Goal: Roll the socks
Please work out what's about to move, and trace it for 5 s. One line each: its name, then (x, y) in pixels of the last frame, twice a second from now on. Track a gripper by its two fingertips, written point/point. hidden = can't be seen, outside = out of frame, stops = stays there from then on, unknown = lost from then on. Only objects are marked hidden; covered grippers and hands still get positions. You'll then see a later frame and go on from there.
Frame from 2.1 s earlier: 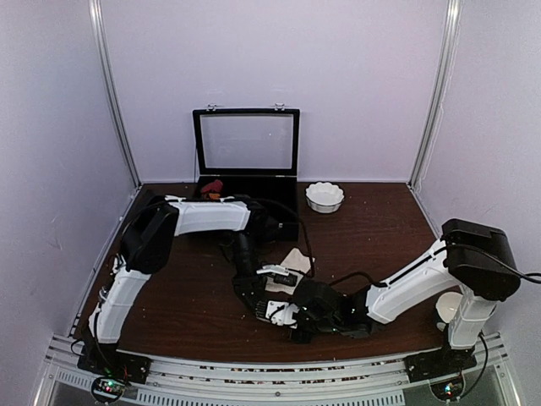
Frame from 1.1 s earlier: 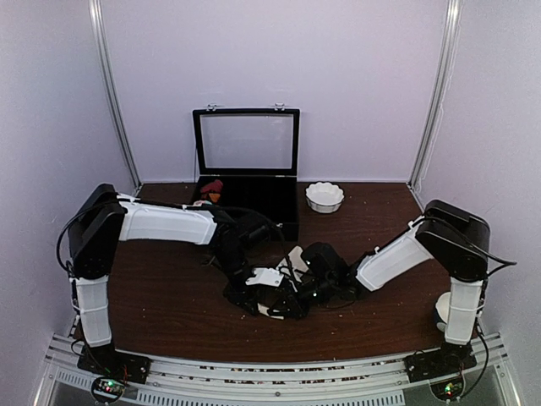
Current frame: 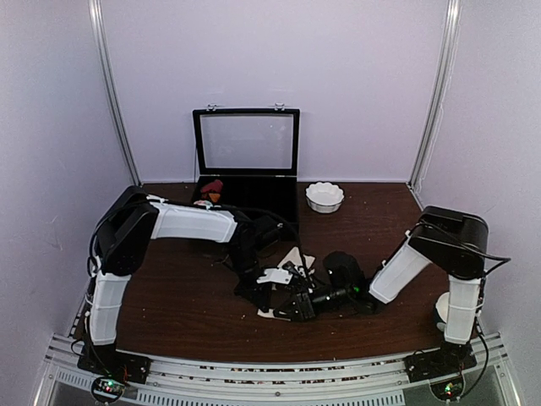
left gripper: (264, 312)/(268, 311) (264, 312)/(268, 311) (263, 311)/(267, 310) (263, 310)/(267, 310) (263, 310)/(267, 310) (263, 310)/(267, 309) (259, 306)/(263, 304) (255, 301)/(260, 300) (253, 297)/(258, 295) (227, 262)/(233, 260) (223, 272)/(229, 270)
right gripper: (273, 316)/(275, 311) (292, 329)/(304, 333) (306, 316)/(327, 338) (288, 324)/(308, 341) (280, 329)/(296, 338) (285, 329)/(289, 319) (279, 324)/(282, 316) (273, 319)/(275, 313) (267, 317)/(269, 312) stops

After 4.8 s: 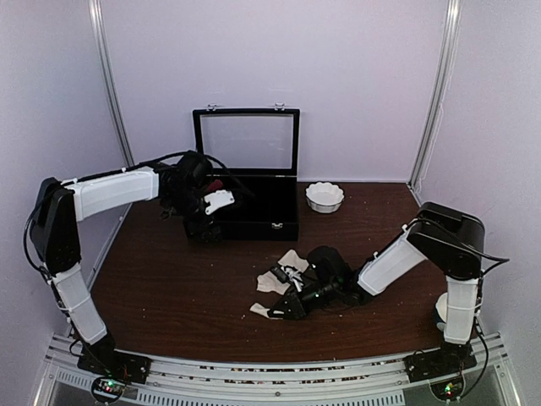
left gripper: (212, 241)/(219, 239) (238, 319)/(244, 317) (250, 315)/(256, 313) (259, 311)/(264, 310) (263, 307)/(268, 305) (264, 306)/(268, 303) (264, 305)/(268, 302) (260, 305)/(264, 302) (257, 305)/(261, 303) (254, 306)/(258, 303) (251, 306)/(256, 303)
right gripper: (267, 317)/(269, 312) (270, 309)/(272, 304) (271, 309)/(273, 304) (272, 309)/(274, 304) (277, 309)/(279, 304) (293, 311)/(298, 309) (308, 320)/(329, 340) (312, 311)/(331, 331) (280, 322)/(300, 333) (280, 321)/(289, 320) (283, 319)/(286, 310)

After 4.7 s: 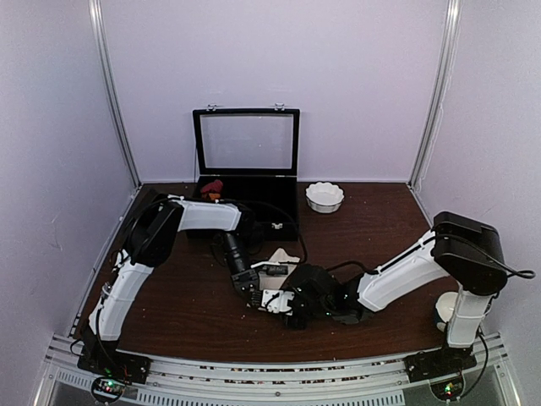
beige sock pair with brown band: (274, 277) (272, 277) (269, 280) (269, 280) (271, 278) (270, 275) (270, 274) (269, 274) (267, 274) (265, 274) (262, 275)
left gripper: (253, 306)/(257, 304) (249, 305)/(254, 303) (237, 293)/(242, 292) (237, 293)/(243, 291) (248, 300)/(253, 298) (255, 304)/(261, 302) (256, 304)/(260, 301) (254, 303)/(258, 300) (251, 302)/(256, 299) (249, 301)/(253, 299) (245, 302)/(249, 299)
right gripper: (283, 319)/(287, 310) (282, 319)/(286, 310) (266, 313)/(268, 307) (261, 308)/(264, 303) (266, 305)/(268, 300) (267, 301)/(269, 296) (288, 303)/(293, 304) (292, 309)/(303, 315) (277, 316)/(295, 323) (267, 318)/(283, 325) (270, 317)/(278, 314)

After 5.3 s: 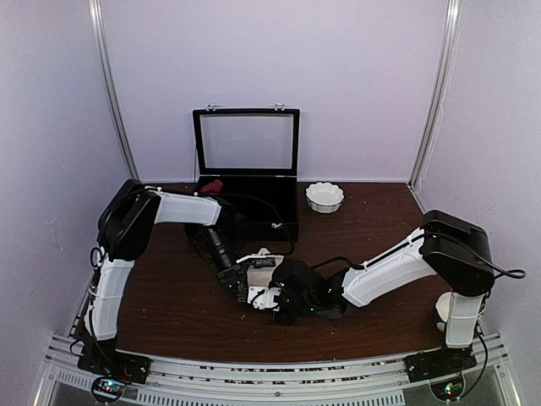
beige sock pair with brown band: (260, 276) (257, 277) (254, 277) (254, 277) (255, 277) (256, 276) (255, 276) (250, 276) stops
left gripper: (242, 302)/(247, 299) (231, 286)/(236, 284) (227, 291)/(233, 289) (229, 298)/(235, 296) (237, 299)/(243, 298) (241, 299)/(247, 298) (242, 299)/(247, 297) (239, 298)/(244, 296) stops
right gripper: (272, 316)/(276, 306) (259, 306)/(262, 300) (250, 304)/(252, 299) (250, 301)/(252, 296) (252, 300)/(253, 295) (272, 299)/(276, 299) (309, 293)/(326, 307) (293, 298)/(320, 317) (265, 311)/(288, 322) (258, 314)/(274, 319) (260, 313)/(269, 315)

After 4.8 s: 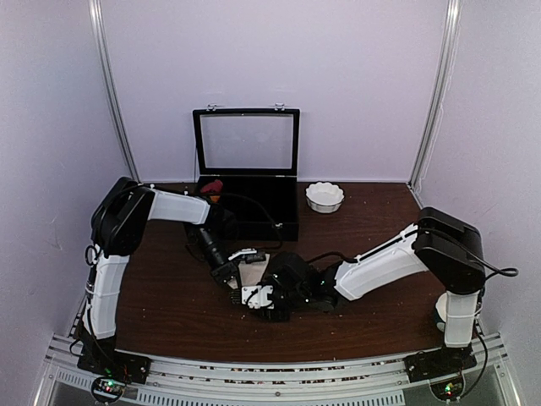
beige sock pair with brown band: (249, 277) (248, 277) (247, 277) (246, 280) (248, 289) (255, 307) (249, 308) (251, 308) (254, 308) stops
left gripper: (238, 298)/(243, 295) (237, 298)/(242, 295) (236, 298)/(241, 295) (236, 293)/(241, 291) (239, 280)/(244, 278) (257, 290)/(263, 289) (263, 287)/(268, 285) (228, 245)/(234, 242) (226, 296)/(232, 294) (238, 326)/(245, 323) (243, 323)/(248, 321)
right gripper: (259, 313)/(270, 317) (261, 312)/(267, 311) (261, 309)/(265, 304) (260, 308)/(264, 302) (262, 315)/(265, 309) (261, 328)/(264, 322) (248, 332)/(251, 326) (251, 330)/(254, 325) (256, 328)/(258, 323) (256, 326)/(258, 321) (257, 322)/(259, 317)

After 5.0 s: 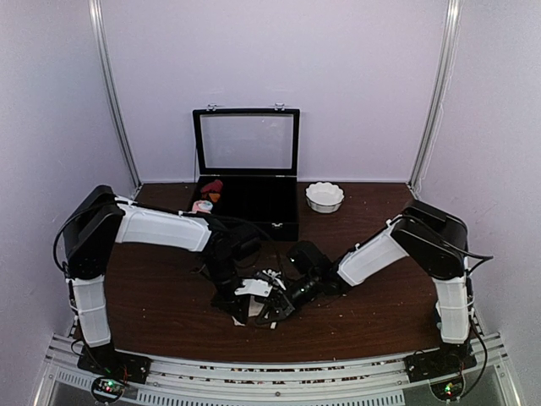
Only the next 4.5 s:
beige sock pair with brown band: (256, 305) (267, 291) (267, 291) (266, 291) (266, 291) (266, 291) (265, 291) (263, 291) (261, 292) (255, 299)
left gripper: (242, 324)/(247, 322) (259, 311)/(264, 310) (253, 309)/(257, 307) (247, 307)/(251, 305) (244, 307)/(249, 305) (244, 308)/(248, 307) (243, 309)/(247, 308) (240, 306)/(244, 305) (236, 299)/(241, 298) (258, 286)/(263, 284)
right gripper: (256, 323)/(258, 318) (268, 302)/(270, 297) (286, 301)/(296, 306) (304, 300)/(322, 314) (299, 315)/(323, 333) (284, 328)/(303, 337) (273, 330)/(281, 325) (271, 327)/(275, 319) (269, 324)/(273, 317) (256, 322)/(260, 316)

